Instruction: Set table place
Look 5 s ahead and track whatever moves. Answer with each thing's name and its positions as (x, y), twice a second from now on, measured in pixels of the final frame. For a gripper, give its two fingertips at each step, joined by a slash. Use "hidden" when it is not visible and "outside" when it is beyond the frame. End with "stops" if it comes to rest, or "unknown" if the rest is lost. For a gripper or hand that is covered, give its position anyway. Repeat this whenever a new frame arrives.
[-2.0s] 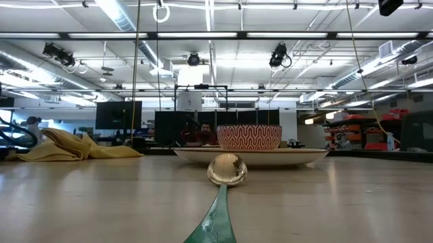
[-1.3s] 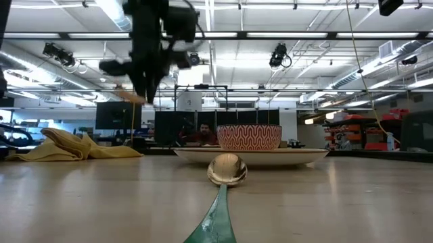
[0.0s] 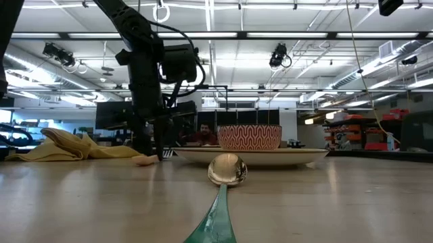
robot's left gripper: (155, 161)/(160, 160) (152, 160)/(159, 159) (151, 160)/(160, 159) (156, 160)/(164, 158) (155, 160)/(166, 158) (156, 148)/(171, 144) (147, 87)/(162, 76) (105, 35)/(119, 21) outside outside (175, 45)/(207, 16)

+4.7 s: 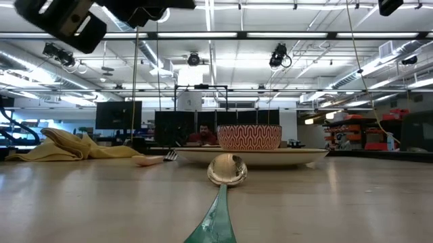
gold spoon with green handle: (221, 198) (221, 198) (221, 198) (217, 199) (216, 199) (232, 199) (240, 198) (237, 198) (203, 200) (189, 201) (179, 201)
robot's left gripper: outside (210, 39)/(247, 7) (171, 107)/(215, 90) (192, 198)/(240, 187) (174, 200)/(222, 192) (207, 195)/(254, 183) (216, 195)/(261, 182) (185, 219)/(230, 211) (160, 220)/(193, 217) (163, 219)/(189, 218) (166, 214)/(185, 214)

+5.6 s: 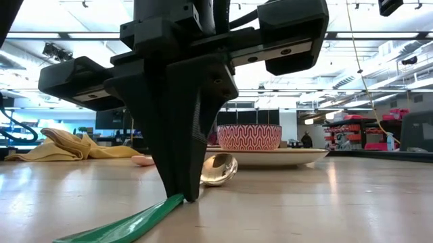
gold spoon with green handle: (173, 201) (197, 161) hidden (239, 14) (251, 36) (238, 62) (223, 72) (210, 78) (220, 89) (231, 108) (234, 117)
robot's left gripper: (176, 214)/(179, 214) (202, 155)/(203, 155) outside outside (251, 39)/(251, 39) (243, 63)/(243, 63) (219, 73)/(219, 73) (212, 79)/(212, 79) (220, 90)/(220, 90) (232, 107)/(232, 107) (234, 117)/(234, 117)

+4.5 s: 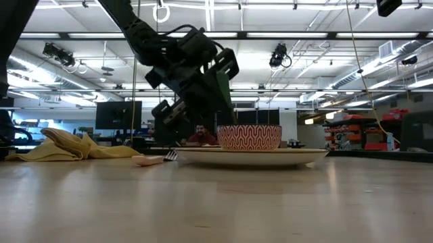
gold spoon with green handle: (231, 108) (234, 117) (235, 117) (235, 117) (232, 115) (231, 117) (229, 119) (227, 120) stops
robot's left gripper: (232, 107)/(232, 107) (234, 117)/(234, 117) (234, 118)/(235, 118) (235, 119)/(235, 118) (234, 120)/(236, 118) (232, 121)/(237, 117) (231, 123)/(237, 117) (224, 129)/(230, 124) (227, 127)/(234, 120) (230, 125)/(236, 118) (235, 50)/(238, 42)

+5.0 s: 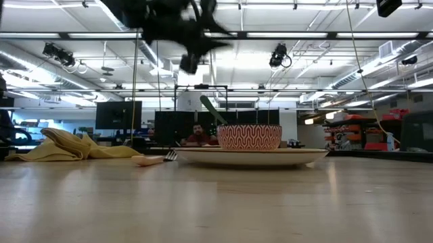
robot's left gripper: (235, 50)/(238, 42) (174, 24)/(177, 20) (136, 23)/(140, 20) outside outside outside outside outside outside outside (42, 14)/(30, 6)

